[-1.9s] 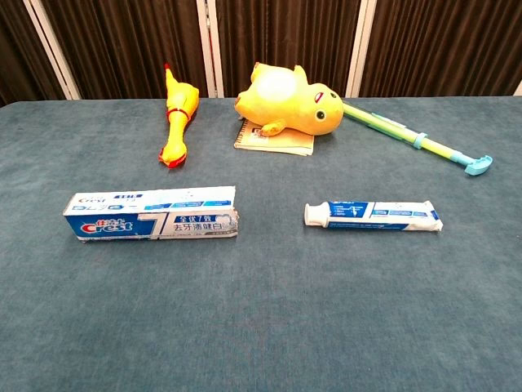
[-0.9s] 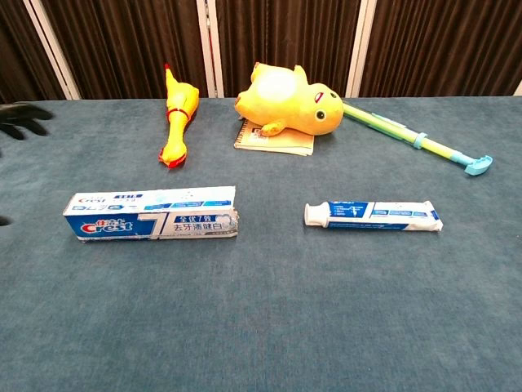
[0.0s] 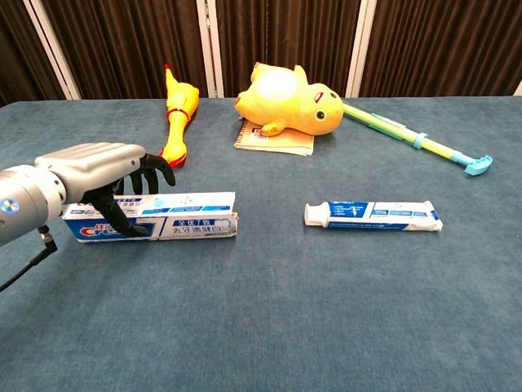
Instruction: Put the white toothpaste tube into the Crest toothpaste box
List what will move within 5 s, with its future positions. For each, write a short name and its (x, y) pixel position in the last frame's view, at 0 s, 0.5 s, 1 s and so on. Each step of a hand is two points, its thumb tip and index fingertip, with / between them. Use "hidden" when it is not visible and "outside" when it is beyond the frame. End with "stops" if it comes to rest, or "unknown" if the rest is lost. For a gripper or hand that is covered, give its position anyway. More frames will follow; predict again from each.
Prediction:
Crest toothpaste box: (151, 216) (148, 219) (134, 158) (146, 104) (132, 88) (123, 90) (131, 91) (164, 100) (188, 104) (207, 95) (219, 90)
white toothpaste tube: (373, 216) (373, 216) (373, 216) (373, 216) (373, 216) (373, 211) (376, 190) (422, 99) (418, 36) (384, 7) hidden
left robot hand: (147, 232)/(172, 183) (149, 229)/(162, 190) (134, 172)/(149, 127) (142, 120)/(159, 68) (128, 104)/(144, 52) (119, 105)/(135, 56) (125, 107)/(136, 56) (156, 121)/(162, 65) (180, 125)/(185, 71) (197, 118)/(200, 64) (209, 114)/(209, 58)
right robot hand: outside outside outside (511, 234)/(457, 162) (442, 240)/(397, 179) (421, 227)/(389, 186) (423, 193)/(403, 163) (465, 85)/(451, 54) outside outside outside

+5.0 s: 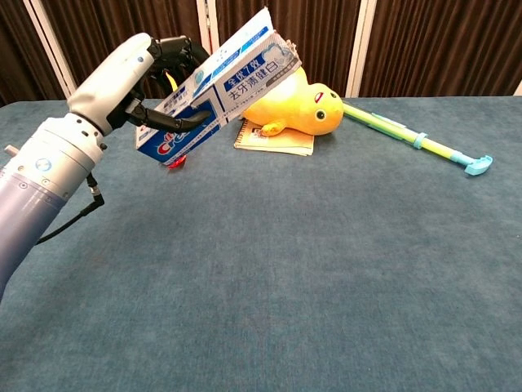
Crest toothpaste box: (219, 90) (230, 82) (241, 83) (248, 81) (250, 82) (255, 76) (269, 68) (303, 65) (339, 53) (343, 43) (345, 35)
white toothpaste tube: hidden (356, 7) (328, 3) (314, 3) (318, 2) (331, 2) (352, 2) hidden hidden hidden hidden
left robot hand: (209, 114)/(209, 58) (220, 106)/(219, 50) (231, 108)/(229, 52) (239, 107)/(236, 49) (240, 108)/(237, 50) (244, 102)/(241, 43) (255, 96)/(253, 34) (289, 96)/(285, 26) (325, 83)/(321, 11) (335, 72)/(325, 4) (339, 62)/(327, 1)

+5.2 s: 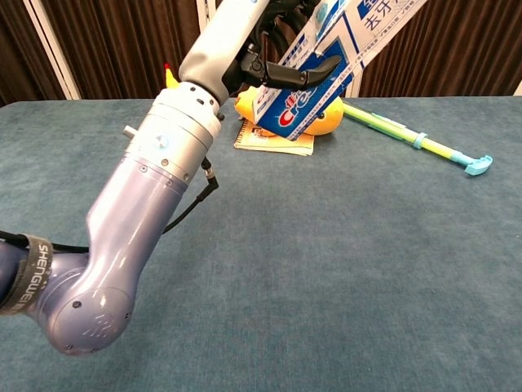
Crest toothpaste box: (346, 32) (342, 18) (331, 8) (285, 14) (233, 15) (170, 13) (167, 16) (201, 74) (173, 177) (181, 216) (181, 216)
left robot hand: (339, 59)/(328, 1) (339, 36)/(316, 0) (332, 15)/(304, 0) (309, 0)/(280, 0) (256, 0)/(229, 0) (200, 0)/(175, 0) outside (180, 94)/(171, 45) (162, 189)/(178, 132) (139, 204)/(160, 118) (78, 194)/(104, 85)

